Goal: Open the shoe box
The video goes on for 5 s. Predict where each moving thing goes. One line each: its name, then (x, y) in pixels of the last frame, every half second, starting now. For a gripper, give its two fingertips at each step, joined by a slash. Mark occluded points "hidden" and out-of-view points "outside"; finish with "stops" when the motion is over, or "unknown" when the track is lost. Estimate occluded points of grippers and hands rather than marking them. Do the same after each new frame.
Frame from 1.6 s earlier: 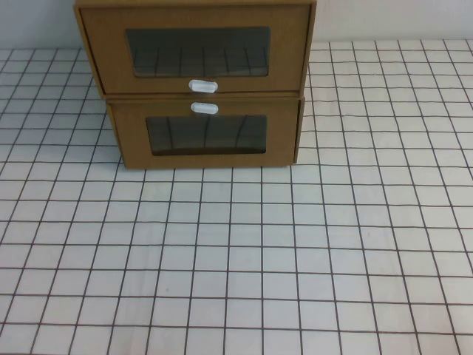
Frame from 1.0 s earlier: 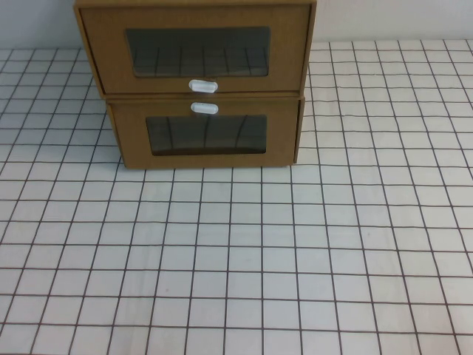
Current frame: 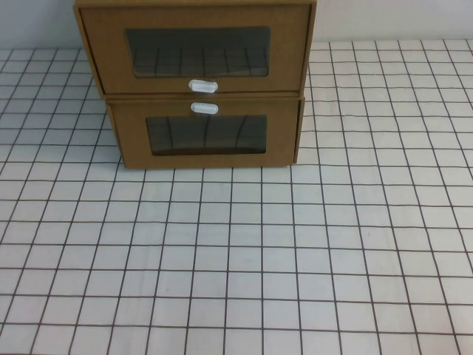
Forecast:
left gripper: outside outside (60, 129)/(59, 158) outside outside outside outside outside outside outside (154, 2)/(161, 2)
right gripper: outside outside outside outside outside outside outside outside (344, 197)/(343, 209) (247, 162)/(241, 181) (221, 126)/(214, 148)

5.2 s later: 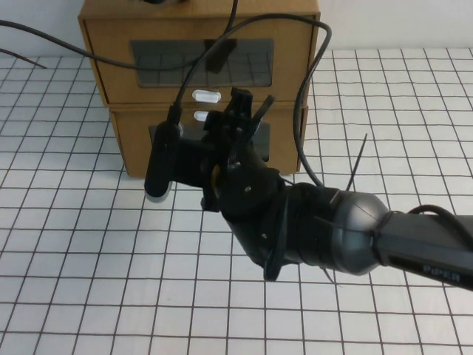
right gripper: (217, 114)/(211, 133) (215, 97)/(210, 118) (213, 80)/(209, 102) (211, 83)/(208, 99) (211, 83)/(208, 98) (210, 83)/(207, 96) (209, 84)/(206, 96) (210, 95)/(206, 106) (212, 82)/(209, 100) (217, 80)/(213, 100) (209, 82)/(205, 99)

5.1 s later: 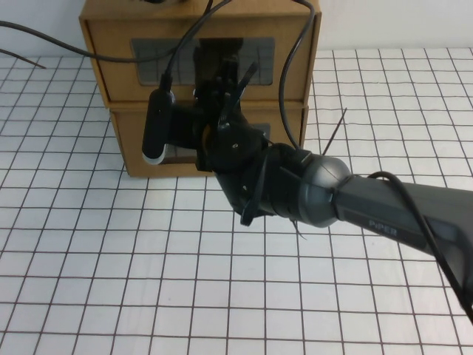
brown cardboard shoe box drawer: (202, 57) (202, 56) (202, 56) (203, 54) (204, 52) (206, 55) (206, 59) (205, 59) (206, 69) (208, 83) (213, 101)
right gripper: (206, 83)/(203, 99) (205, 84)/(202, 99) (206, 86)/(203, 100) (209, 89)/(205, 102) (212, 92)/(208, 105) (218, 85)/(214, 103) (214, 86)/(211, 101) (212, 89)/(209, 99) (214, 110)/(212, 119) (217, 135)/(215, 144) (222, 167)/(220, 175)

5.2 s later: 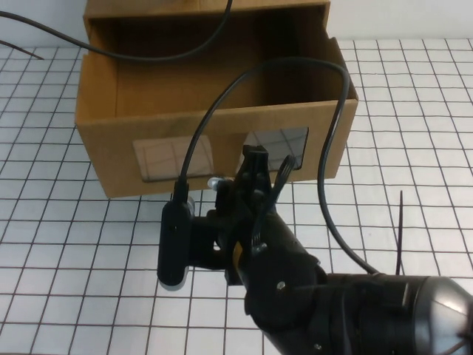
right gripper: (225, 181)/(223, 189) (242, 175)/(237, 194) (268, 188)/(259, 207) outside outside outside outside outside outside outside outside

